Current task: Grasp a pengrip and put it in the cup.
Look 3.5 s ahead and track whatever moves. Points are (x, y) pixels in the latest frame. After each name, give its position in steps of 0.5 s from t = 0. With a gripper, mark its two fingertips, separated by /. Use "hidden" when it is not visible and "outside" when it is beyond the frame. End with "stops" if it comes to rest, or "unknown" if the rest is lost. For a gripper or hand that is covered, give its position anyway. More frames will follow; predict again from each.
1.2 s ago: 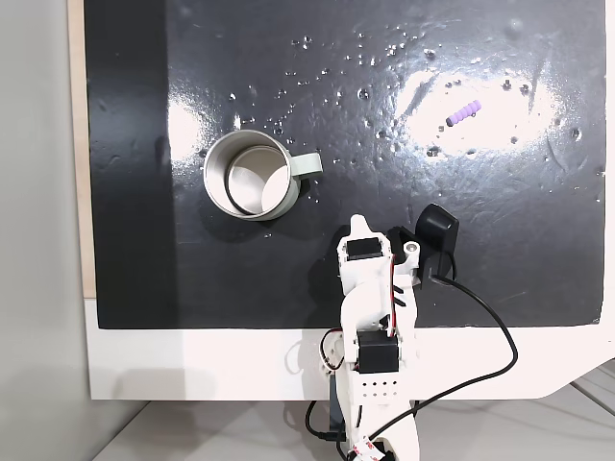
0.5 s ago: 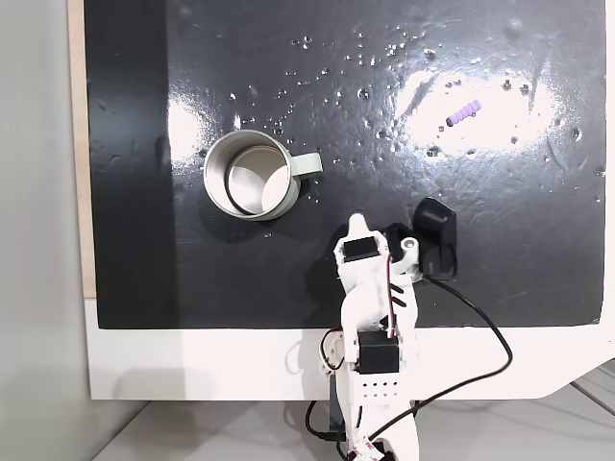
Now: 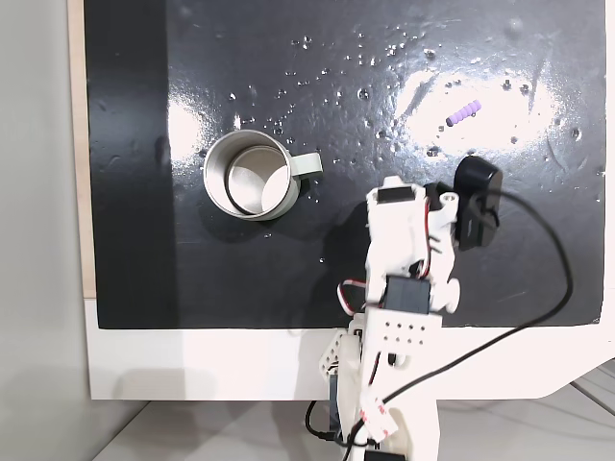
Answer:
gripper: (398, 182)/(398, 182) (430, 143)/(430, 143) (460, 120)/(453, 98) (470, 128)/(464, 98) (469, 132)/(468, 130) (444, 134)/(444, 132) (333, 144)/(333, 142) (258, 171)/(257, 169)

